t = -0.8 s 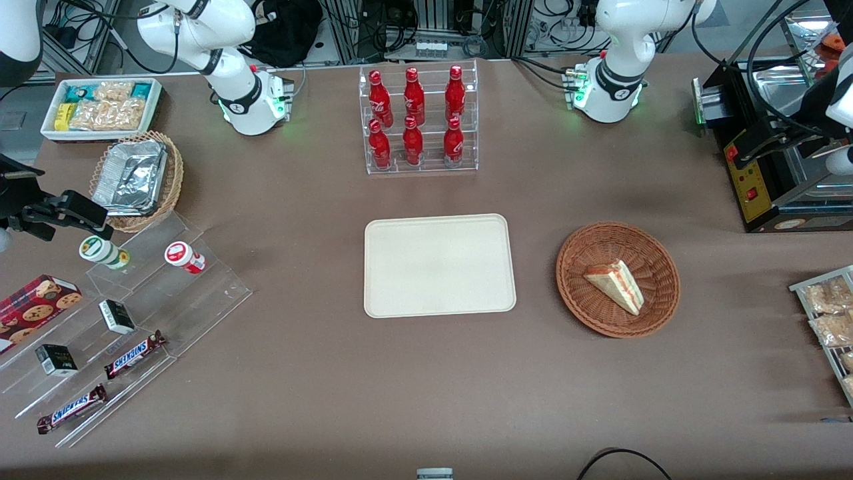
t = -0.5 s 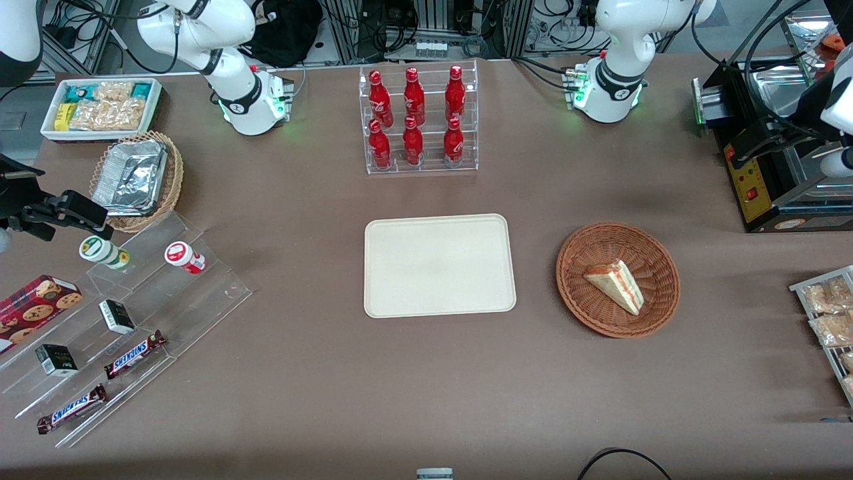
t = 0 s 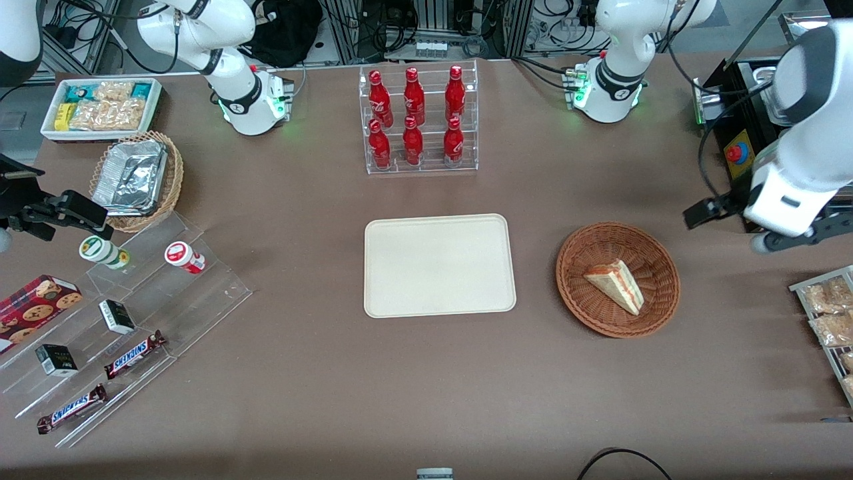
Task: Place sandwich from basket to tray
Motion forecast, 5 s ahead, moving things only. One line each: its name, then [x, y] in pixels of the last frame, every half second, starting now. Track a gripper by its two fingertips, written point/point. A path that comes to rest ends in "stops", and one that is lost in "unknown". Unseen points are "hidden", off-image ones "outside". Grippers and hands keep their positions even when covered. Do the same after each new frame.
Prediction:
triangular sandwich: [616, 285] [616, 285] [616, 285] [616, 285] [616, 285] [616, 285] [621, 283] [607, 271] [544, 255] [495, 258] [445, 261]
gripper: [693, 220]/[741, 207] [660, 260]/[692, 237] [639, 267]/[658, 237] [618, 277]/[634, 246] [611, 283]/[626, 253] [604, 286]/[619, 258] [610, 280]/[616, 269] [613, 257]/[616, 252] [516, 226]/[521, 223] [449, 220]/[454, 219] [430, 238]/[436, 238]

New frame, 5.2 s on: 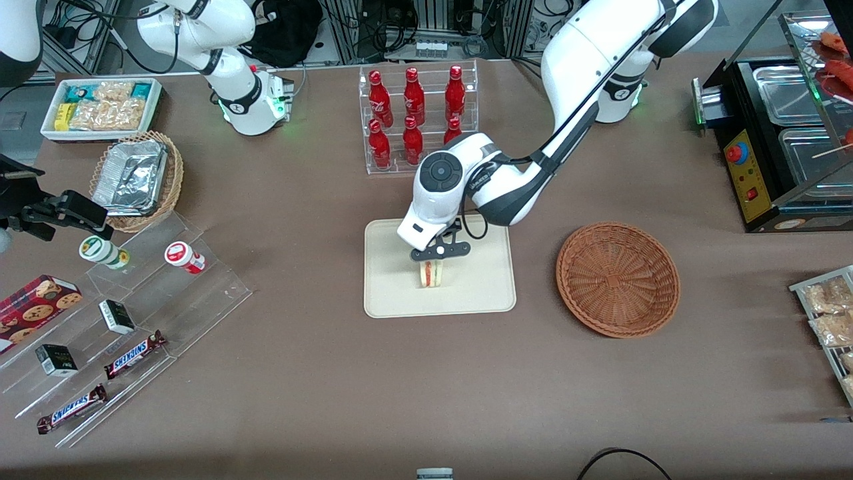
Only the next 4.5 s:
gripper: [428, 240]/[433, 239] [431, 244]/[436, 244] [428, 249]/[443, 246] [421, 245]/[460, 237] [499, 238]/[539, 219] [603, 202]/[651, 187] [699, 144]/[756, 137] [703, 146]/[761, 142] [731, 157]/[792, 151] [735, 166]/[796, 160]

